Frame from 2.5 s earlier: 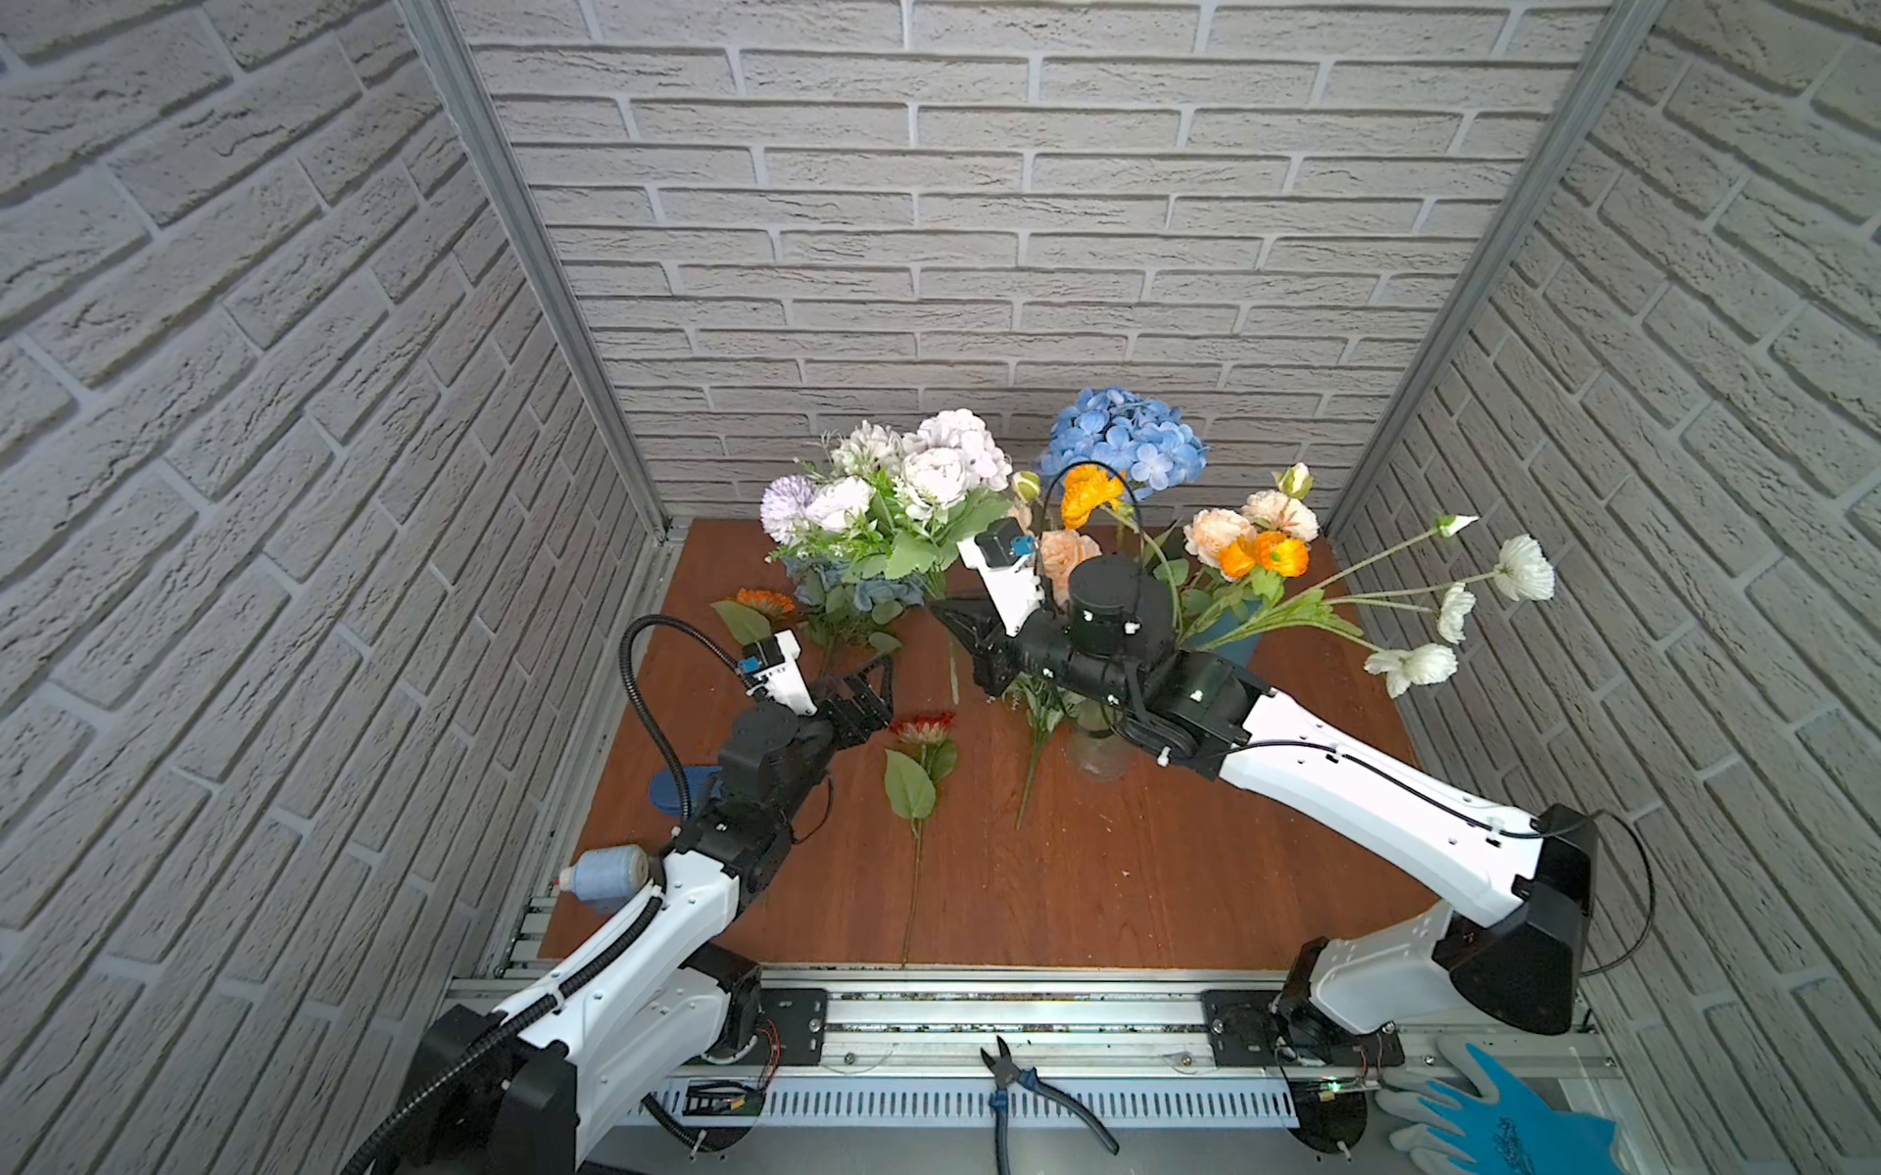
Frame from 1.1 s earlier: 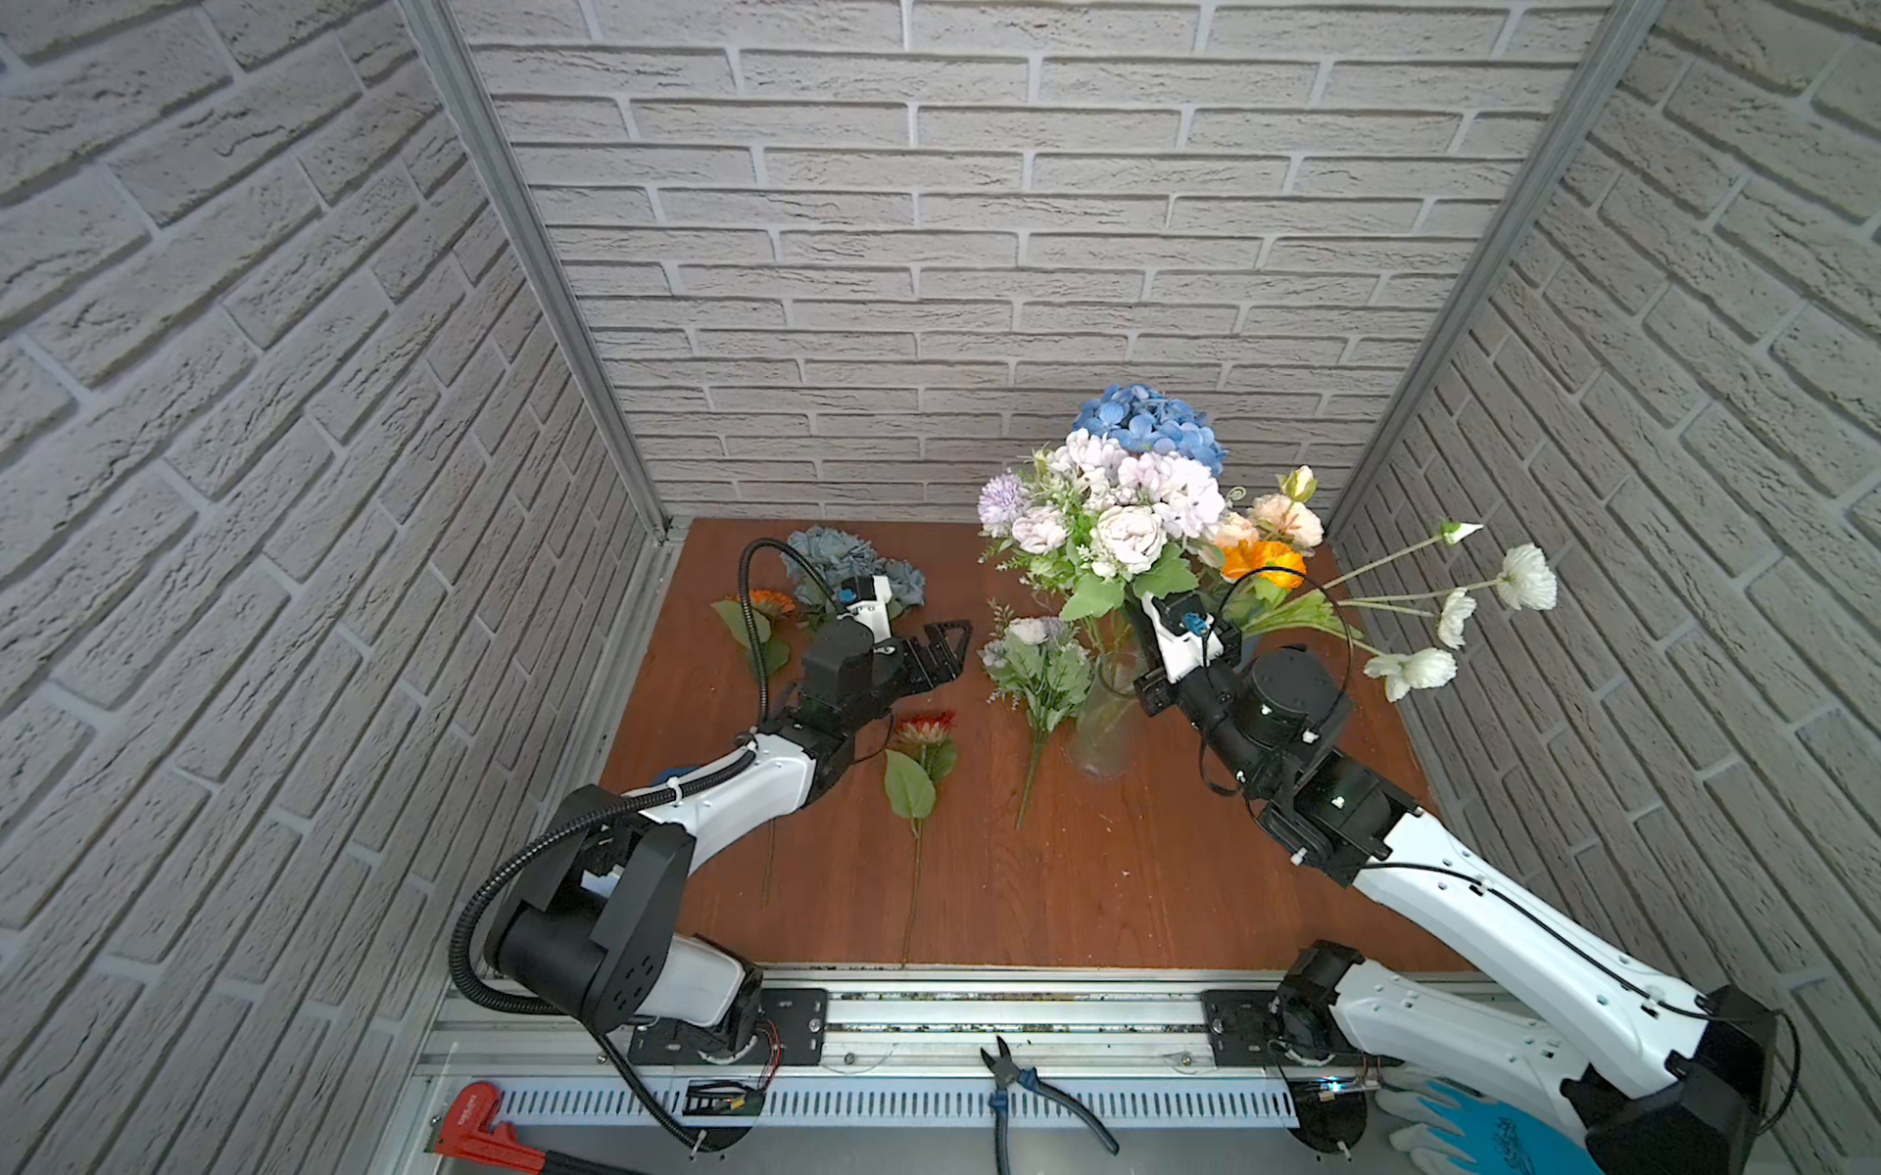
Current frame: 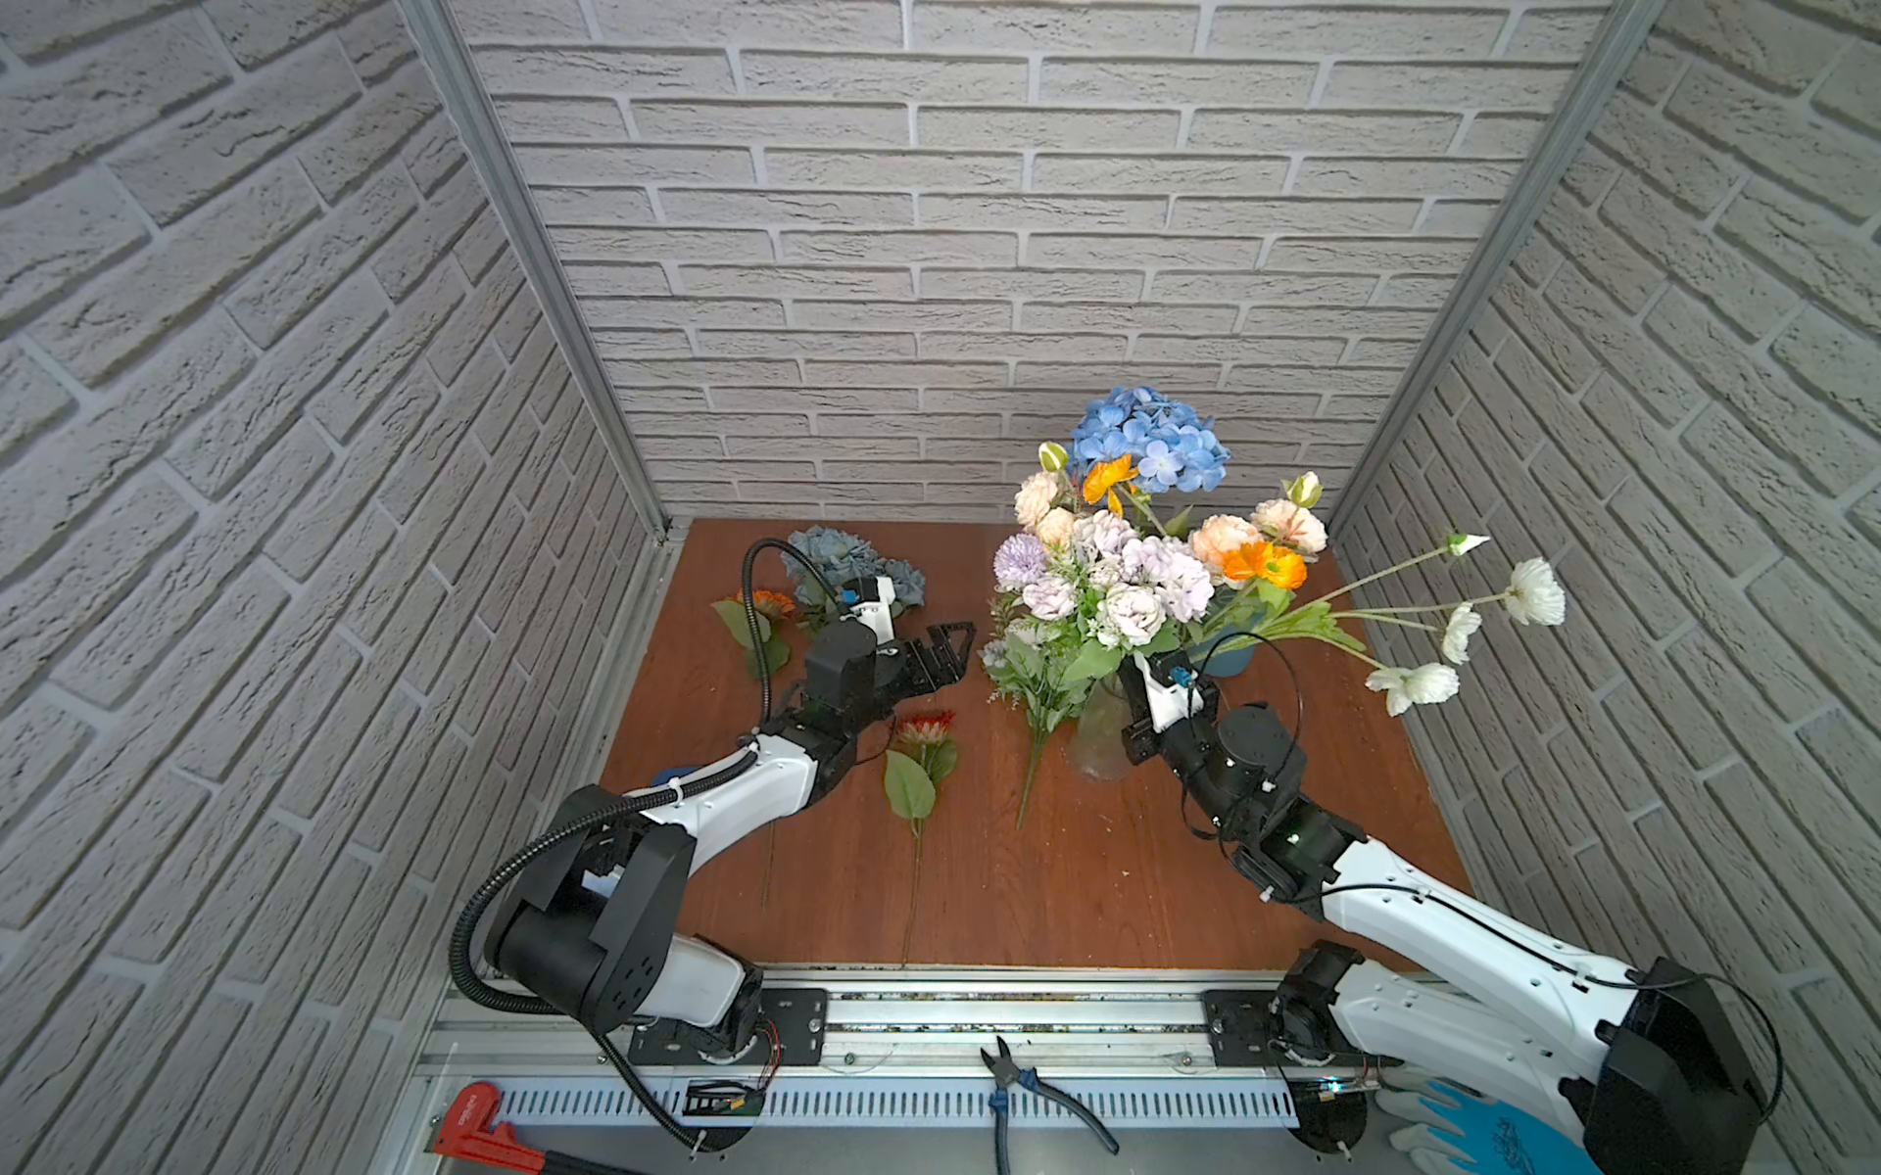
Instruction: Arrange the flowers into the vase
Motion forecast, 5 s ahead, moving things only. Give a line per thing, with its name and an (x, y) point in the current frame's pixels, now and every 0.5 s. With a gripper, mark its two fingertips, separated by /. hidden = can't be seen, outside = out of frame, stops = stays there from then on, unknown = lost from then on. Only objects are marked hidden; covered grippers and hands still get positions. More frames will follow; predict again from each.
pale pink and lilac bouquet: (1102, 608) (1093, 637) (1087, 652) stops
robot's left gripper: (929, 646)/(975, 628) (933, 647)/(979, 629) (936, 645)/(981, 628) (937, 646)/(982, 629) (937, 645)/(982, 628) (937, 645)/(982, 627) (935, 643)/(981, 626) (935, 643)/(981, 626) (939, 631)/(984, 614) (965, 620)/(1010, 607) (987, 629)/(1031, 616)
robot's right gripper: (1112, 661)/(1116, 659) (1105, 684)/(1121, 676) (1100, 686)/(1127, 672) (1108, 669)/(1115, 666) (1121, 674)/(1123, 672) (1110, 698)/(1133, 689) (1104, 754)/(1167, 728) (1122, 794)/(1187, 774) (1094, 741)/(1162, 708) (1093, 702)/(1163, 674) (1088, 683)/(1157, 659)

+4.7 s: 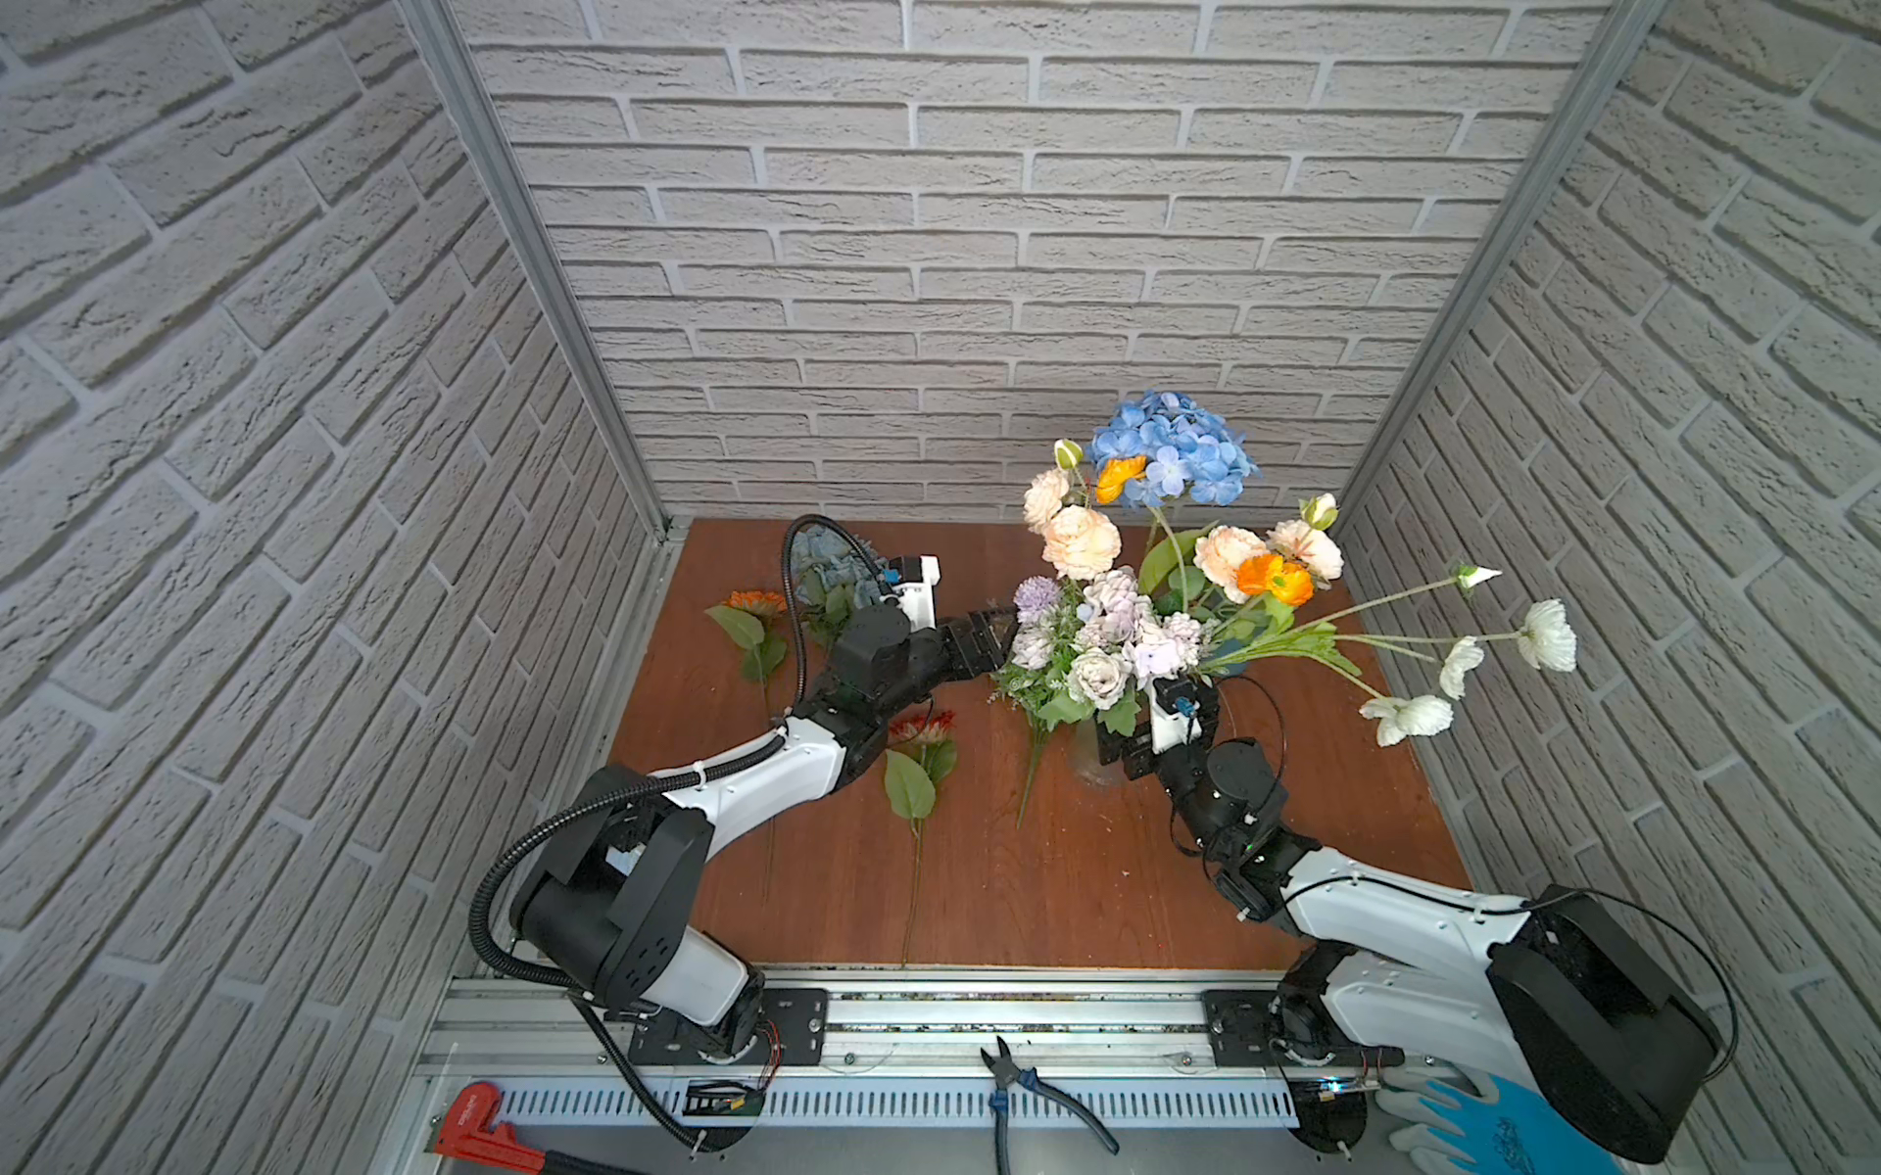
pale pink and lilac bouquet: (1099, 655) (1099, 651) (1101, 647) (1107, 616) (1107, 540) (1091, 488) (1074, 477) (1072, 471) (1078, 462) stops
clear glass vase with mixed flowers: (1111, 726) (1117, 721) (1122, 718) (1128, 692) (1123, 619) (1106, 564) (1094, 547) stops
robot's left gripper: (980, 627)/(1024, 614) (987, 629)/(1031, 617) (967, 621)/(1012, 608) (911, 626)/(958, 607) (904, 628)/(952, 608) (880, 647)/(929, 624) stops
robot's right gripper: (1090, 693)/(1159, 666) (1094, 675)/(1144, 658) (1095, 669)/(1145, 654) (1108, 643)/(1160, 627) (1106, 558)/(1156, 543) (1084, 505)/(1129, 493) (1067, 497)/(1109, 486) (1063, 495)/(1110, 482) (1066, 491)/(1128, 475) (1075, 514)/(1137, 499) (1092, 552)/(1156, 535)

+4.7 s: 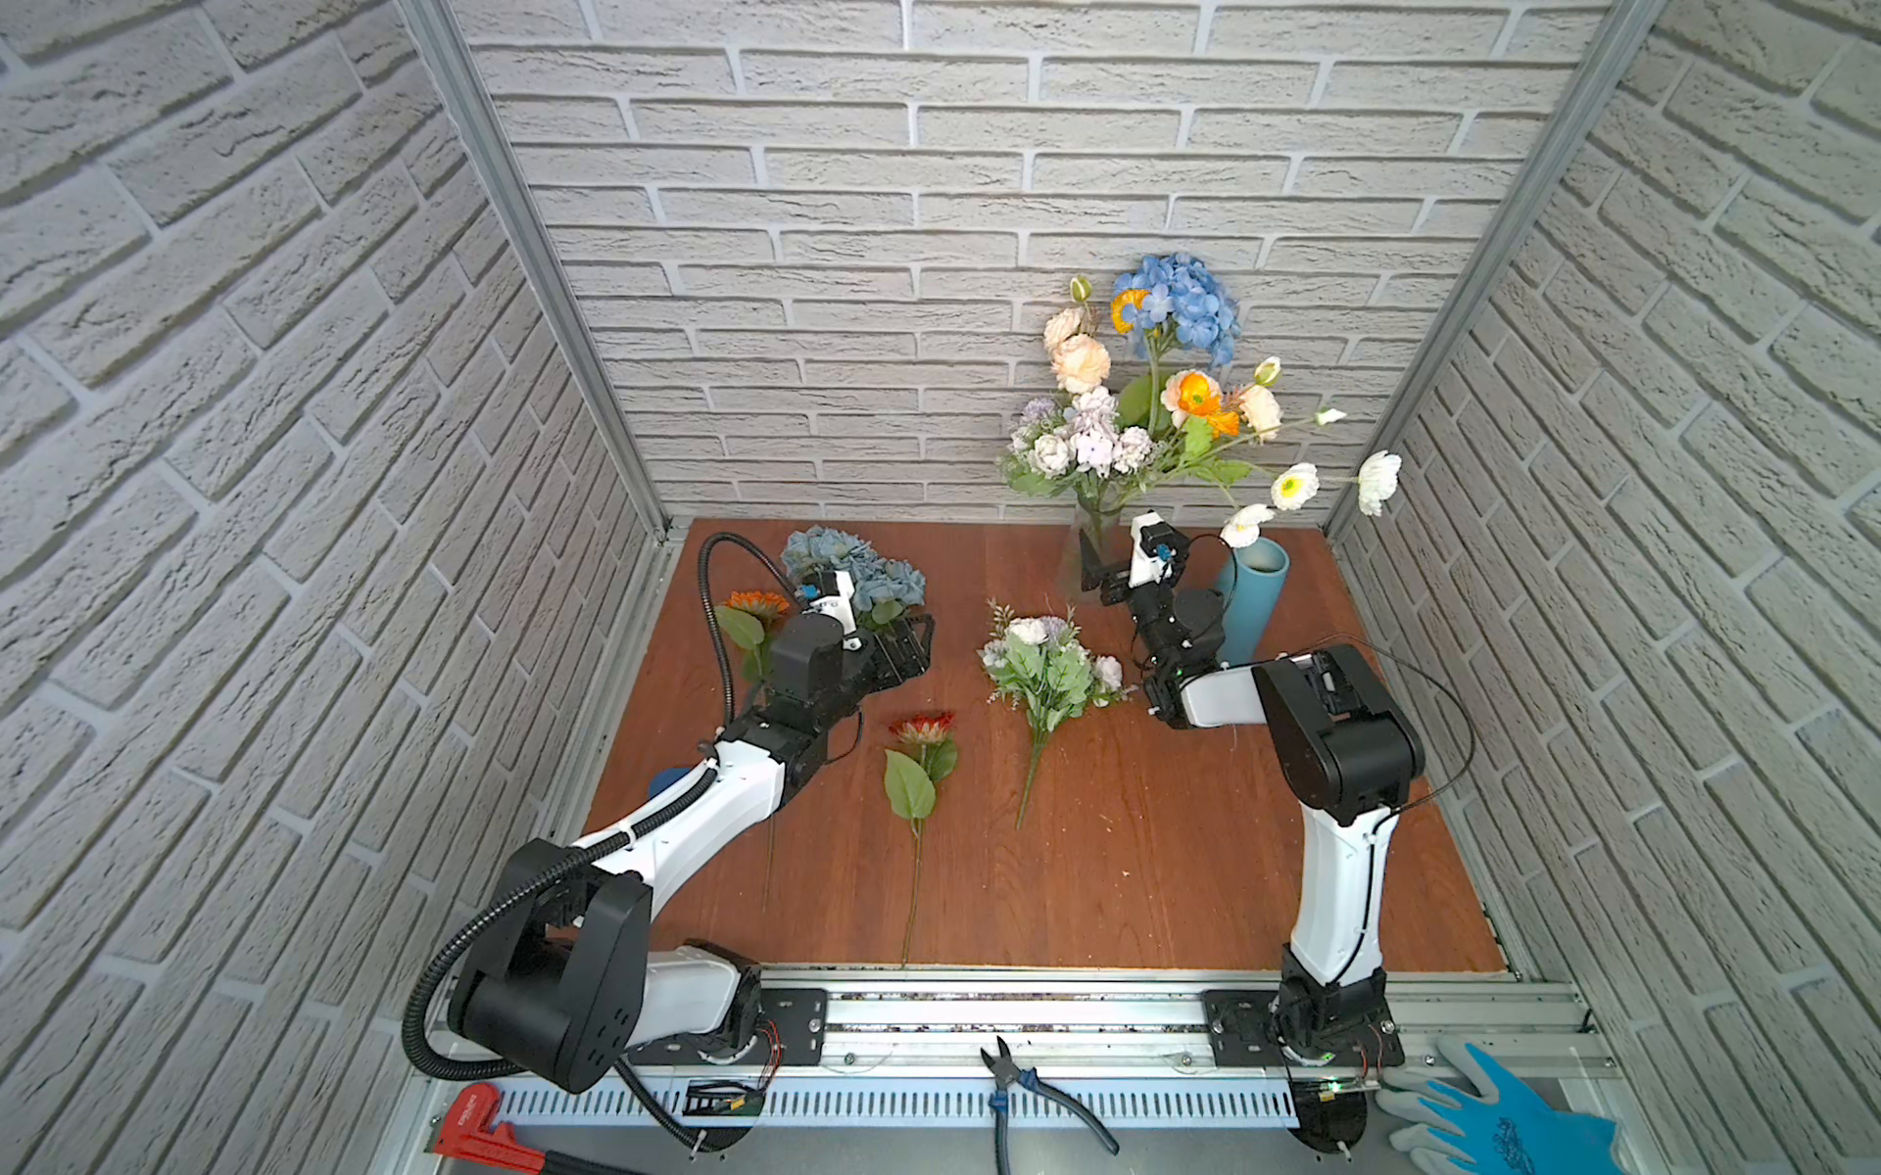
teal ceramic vase: (1243, 602) (1239, 605) (1235, 608) (1234, 608) (1234, 608) (1234, 608) (1234, 608) (1235, 614) (1243, 655) (1226, 658) (1158, 714)
robot's left gripper: (880, 641)/(930, 619) (885, 634)/(935, 614) (909, 627)/(959, 611) (914, 625)/(963, 609) (917, 620)/(967, 604) (921, 614)/(971, 598) (920, 617)/(970, 600) (920, 616)/(970, 600) (882, 596)/(934, 579) (876, 609)/(928, 591) (873, 610)/(925, 592)
robot's right gripper: (1080, 527)/(1143, 511) (1101, 582)/(1166, 565) (1167, 596)/(1244, 593) (1257, 634)/(1337, 647) (1225, 592)/(1296, 594) (1227, 574)/(1296, 574) (1222, 550)/(1282, 549) (1233, 551)/(1284, 550) (1235, 592)/(1288, 590) (1216, 600)/(1268, 596) (1138, 659)/(1188, 640)

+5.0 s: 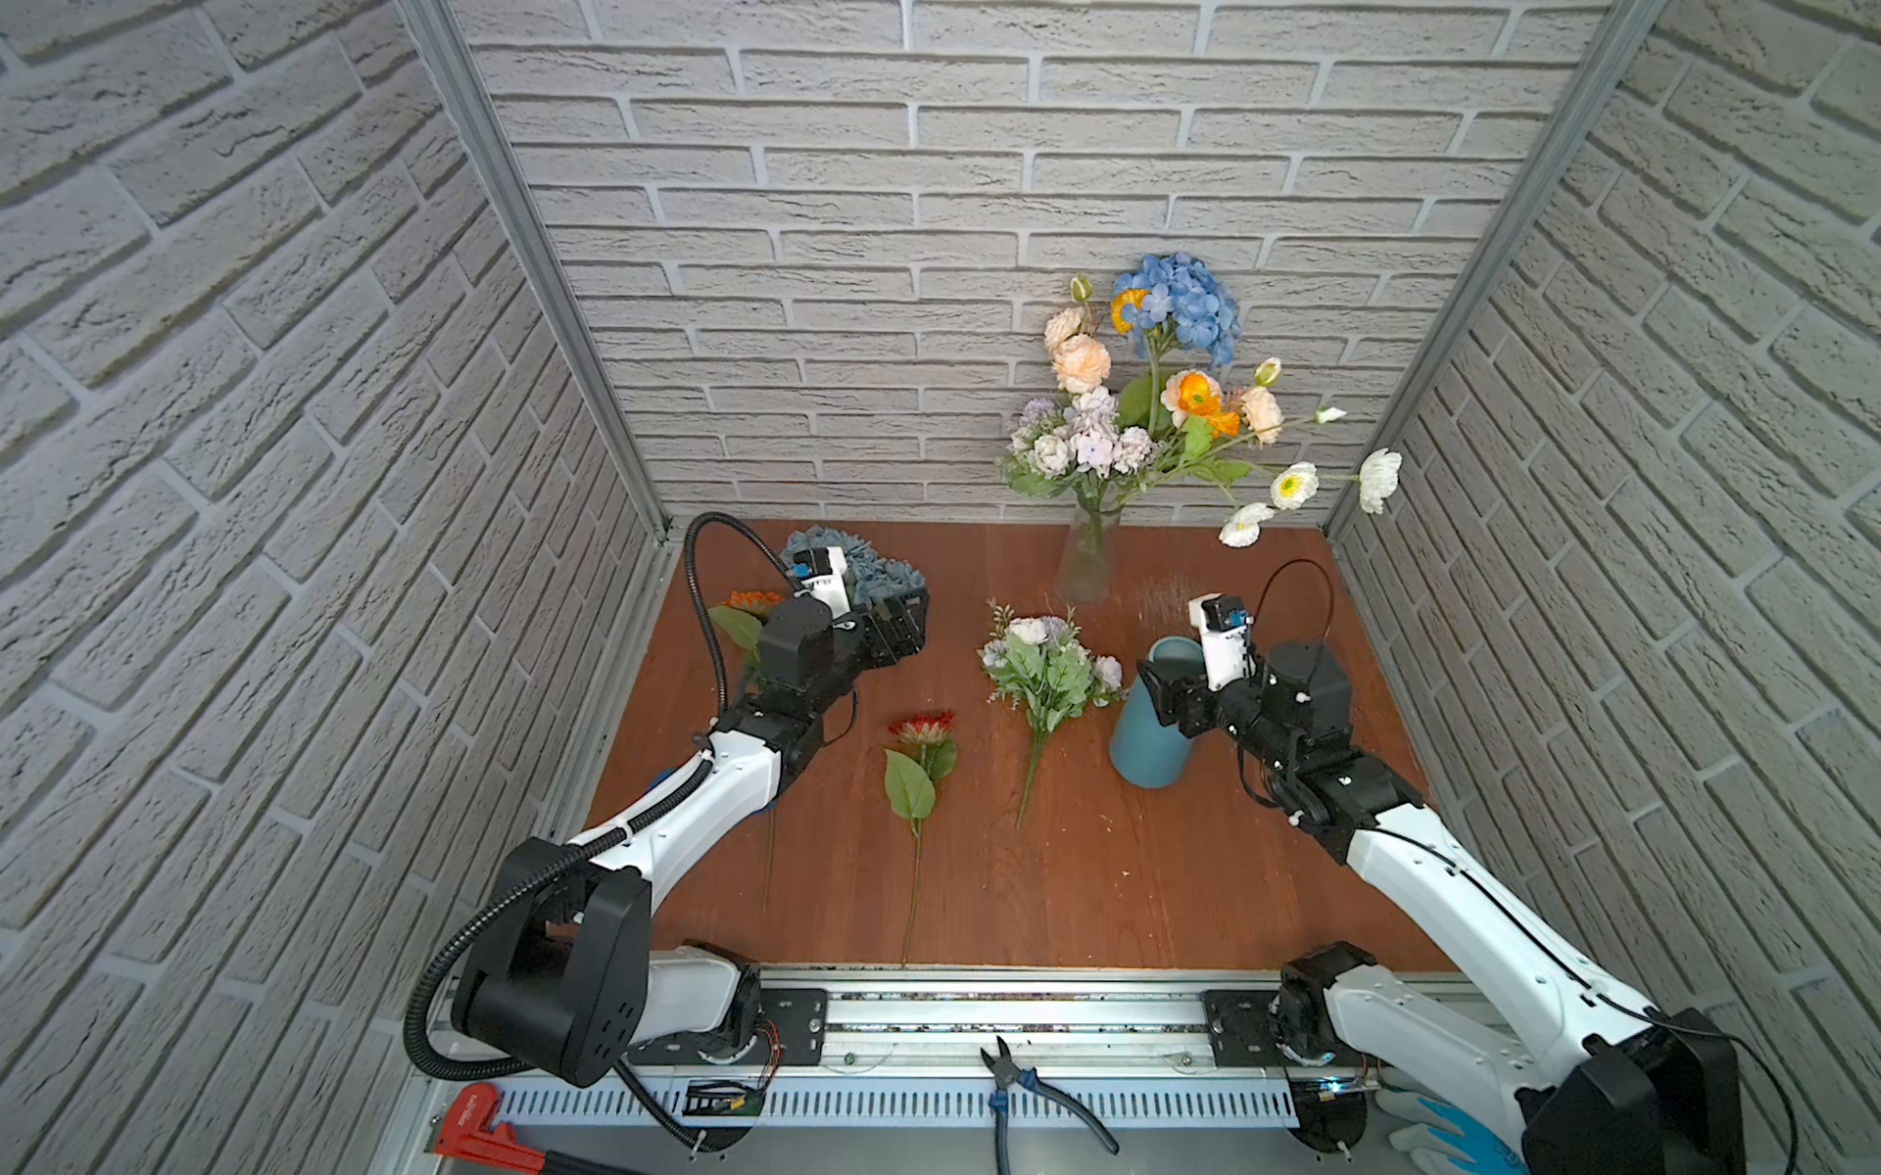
teal ceramic vase: (1158, 714) (1120, 743) stops
dusty blue rose bouquet: (846, 602) (846, 602) (846, 602) (846, 602) (846, 602) (846, 602) (846, 602) (831, 601) (827, 569) (882, 448) (979, 350)
orange flower with leaves: (758, 640) (758, 640) hidden (758, 640) (758, 640) (758, 640) (758, 640) (723, 656) (674, 677) stops
robot's left gripper: (873, 610)/(925, 592) (824, 613)/(877, 587) (783, 628)/(837, 595) (789, 647)/(842, 614) (789, 674)/(842, 644) (788, 689)/(825, 675) (801, 710)/(826, 702) (816, 717)/(821, 716) (827, 681)/(831, 680) (869, 576)/(874, 576) (966, 536)/(969, 537)
robot's right gripper: (1138, 659)/(1188, 640) (1084, 699)/(1132, 670) (1083, 697)/(1132, 669) (1090, 672)/(1157, 636) (1093, 624)/(1167, 595) (1091, 617)/(1167, 591) (1093, 618)/(1170, 594) (1093, 618)/(1170, 594) (1092, 615)/(1169, 590) (1063, 596)/(1122, 569) (1032, 571)/(1071, 542)

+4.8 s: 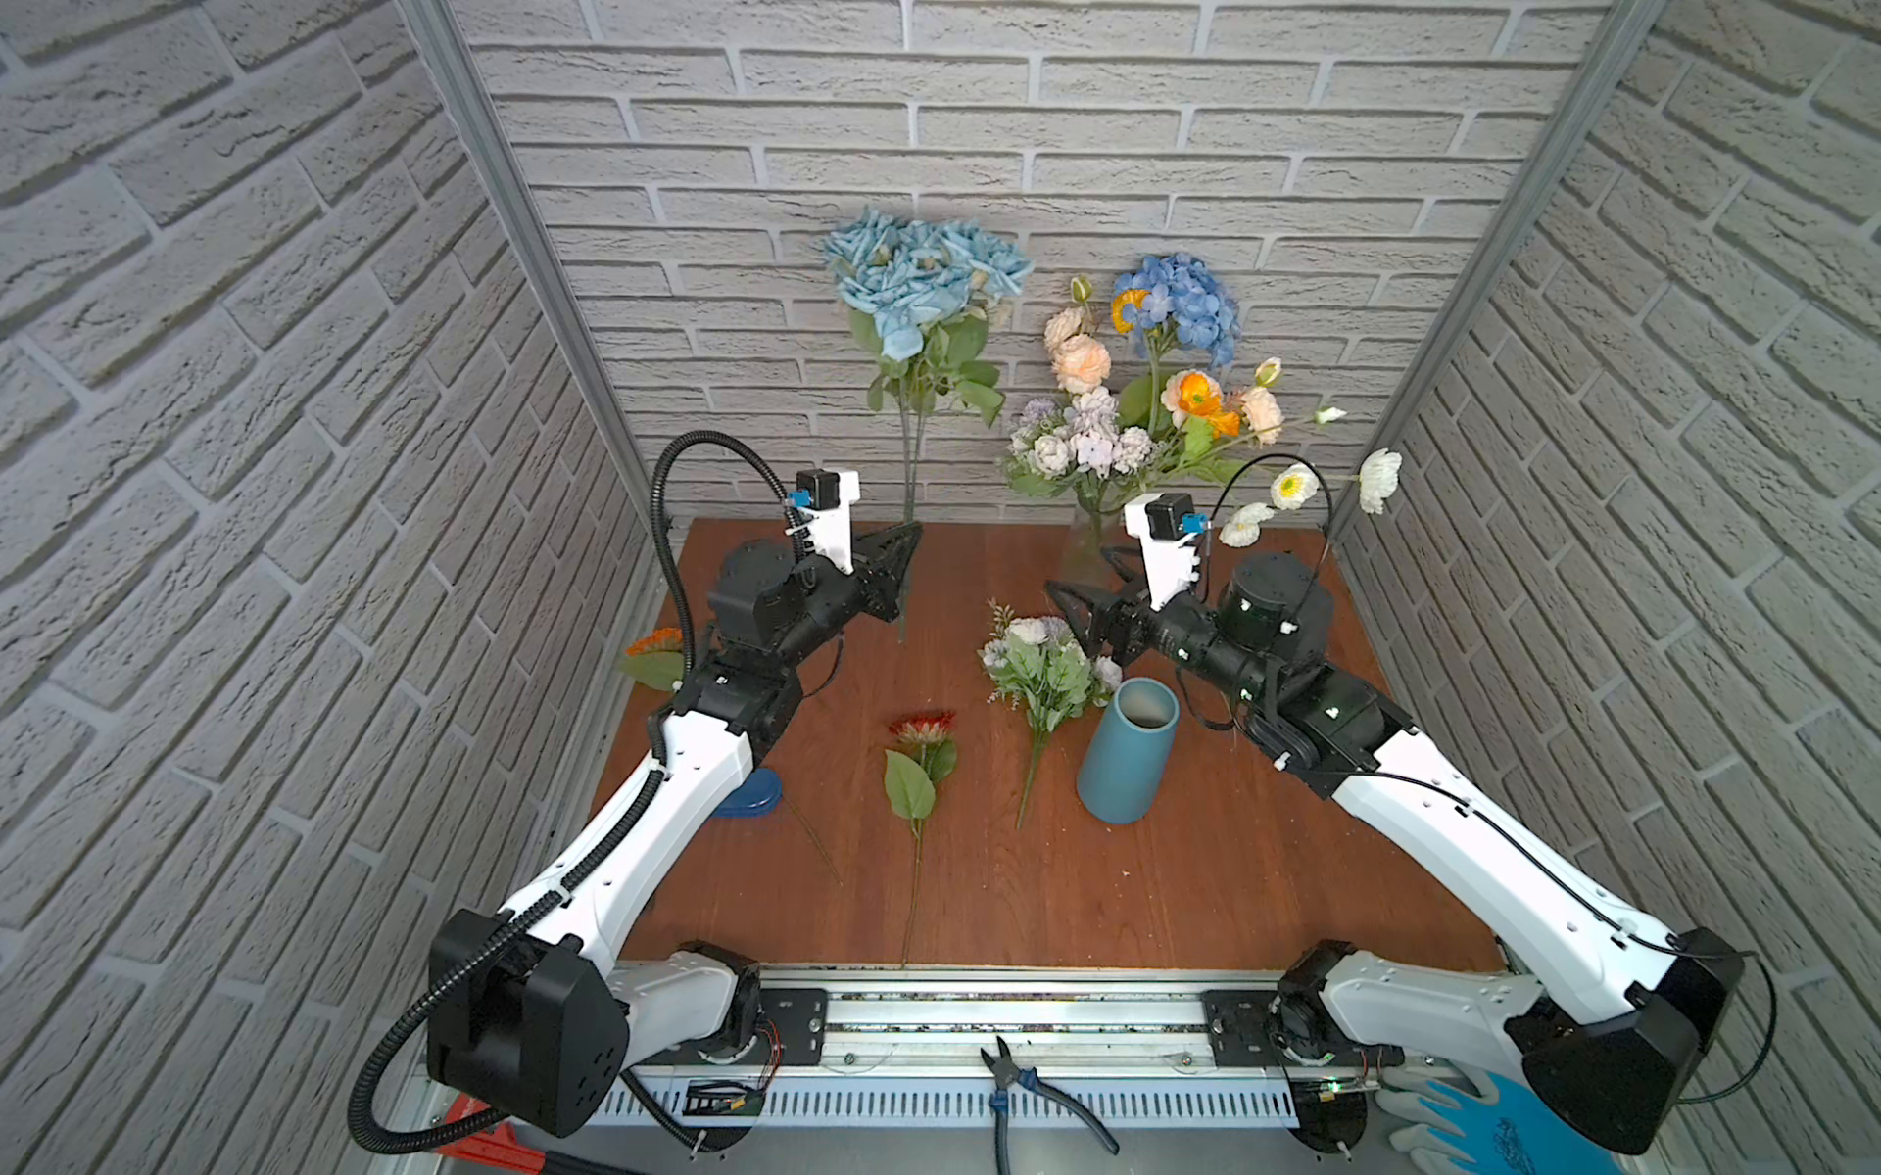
dusty blue rose bouquet: (923, 335) (1063, 373) (1132, 390) (1131, 384) (1142, 391) (1187, 429) (1173, 485) (1137, 530) (1134, 585) (1144, 601) (1158, 598)
robot's left gripper: (919, 529)/(923, 530) (1019, 573)/(1021, 575) (1043, 596)/(1046, 599) (1043, 596)/(1046, 599) (1022, 571)/(1061, 618) (933, 597)/(993, 607) (917, 604)/(976, 601) (917, 606)/(975, 602) (916, 611)/(973, 607) (908, 619)/(967, 615) (894, 672)/(956, 669)
robot's right gripper: (1044, 580)/(1092, 550) (1028, 562)/(1059, 535) (1028, 548)/(1046, 531) (1017, 554)/(1023, 547) (1029, 556)/(1032, 554) (1129, 571)/(1133, 569) (1136, 623)/(1140, 621) (1123, 666)/(1127, 665) (1117, 675)/(1144, 667) (1143, 694)/(1194, 680) (1211, 701)/(1271, 702)

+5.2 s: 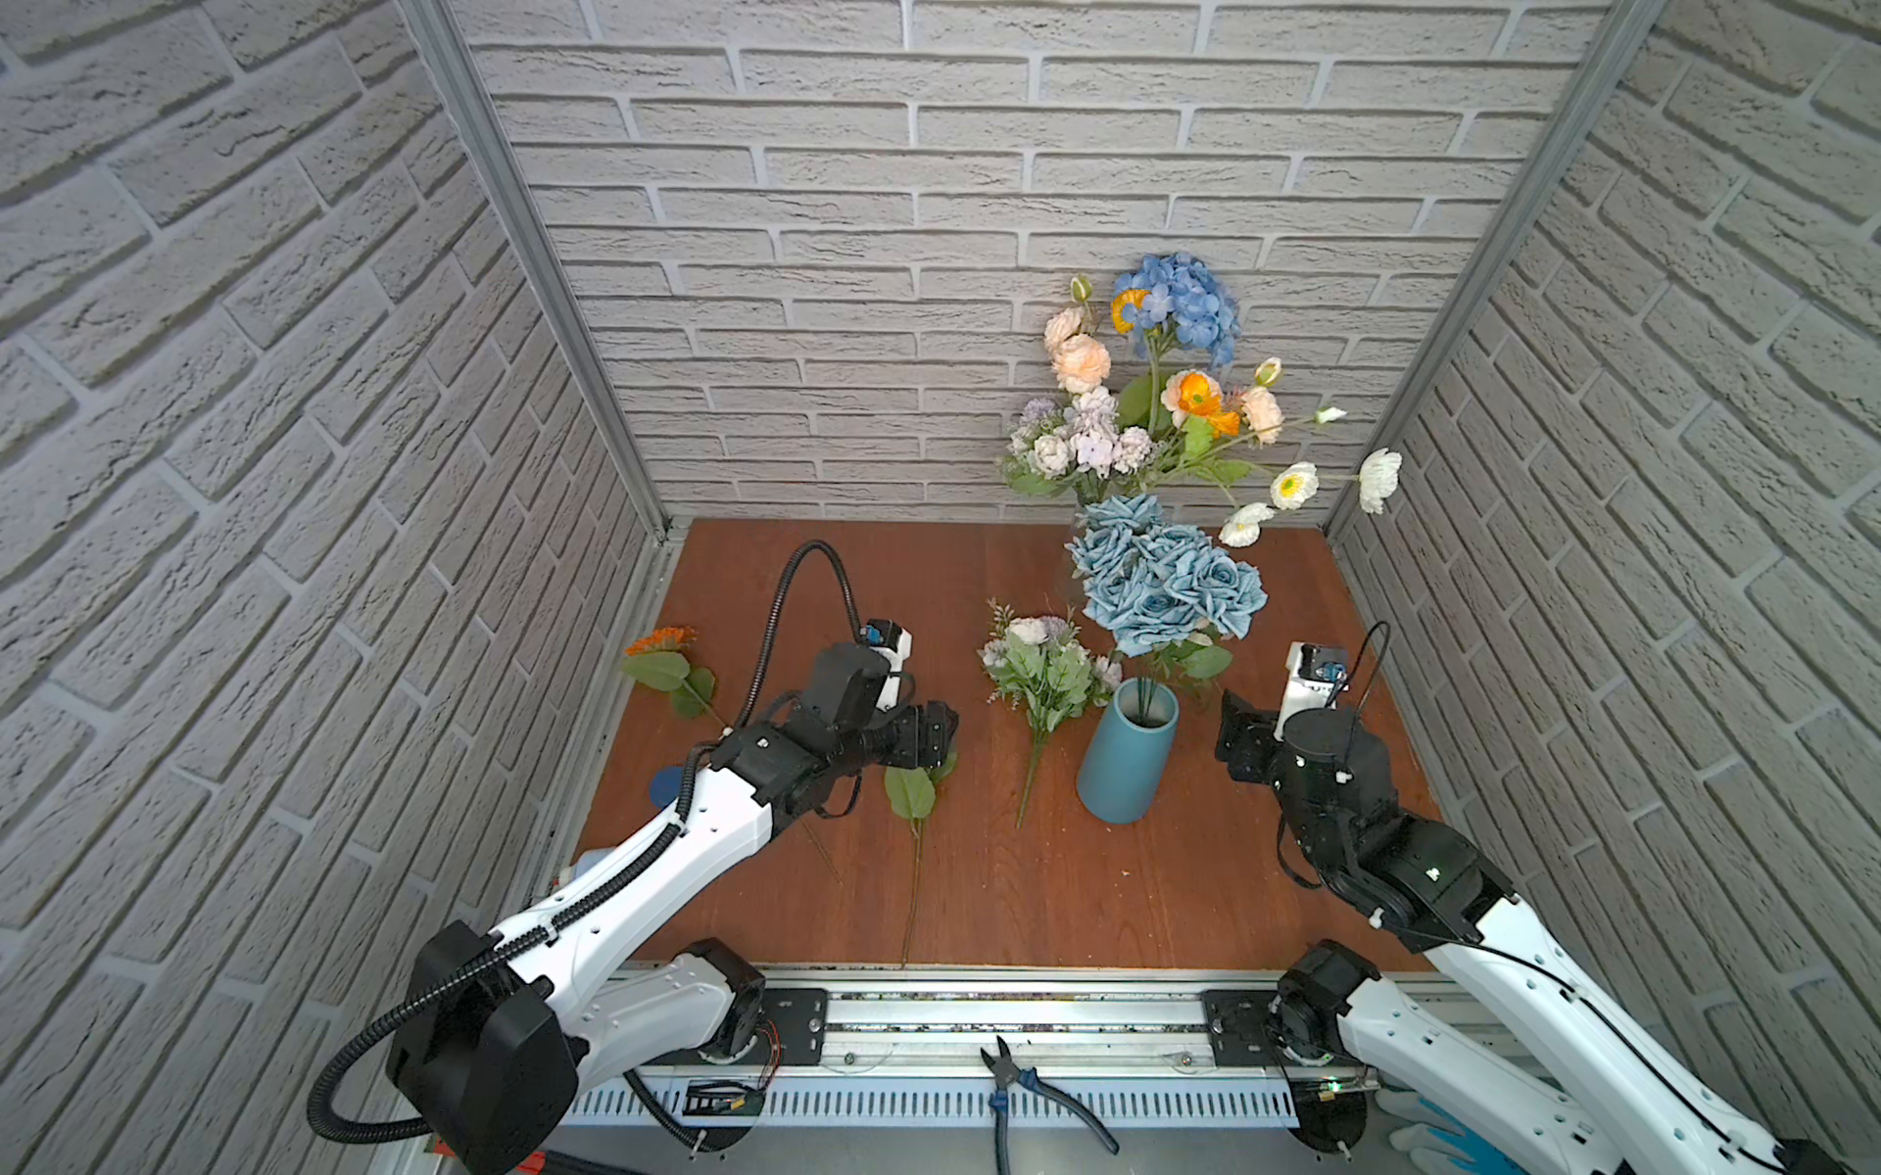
red flower with leaves: (917, 787) (917, 787) (917, 787) (918, 767) (919, 746) (920, 726) stops
robot's left gripper: (898, 719)/(959, 720) (893, 829)/(949, 837) (907, 902)/(938, 907) (919, 908)/(931, 910) (927, 897)/(927, 897) (916, 834)/(916, 834) (922, 793)/(922, 793) (913, 804)/(913, 804) (891, 803)/(891, 803) (855, 769)/(855, 769) (817, 778)/(876, 747)
robot's right gripper: (1226, 691)/(1289, 701) (1262, 684)/(1322, 706) (1244, 673)/(1305, 693) (1254, 670)/(1316, 690) (1264, 668)/(1327, 690) (1229, 669)/(1281, 675) (1114, 722)/(1133, 710) (976, 785)/(994, 777) (910, 765)/(930, 763) (897, 774)/(918, 770) (909, 781)/(928, 777)

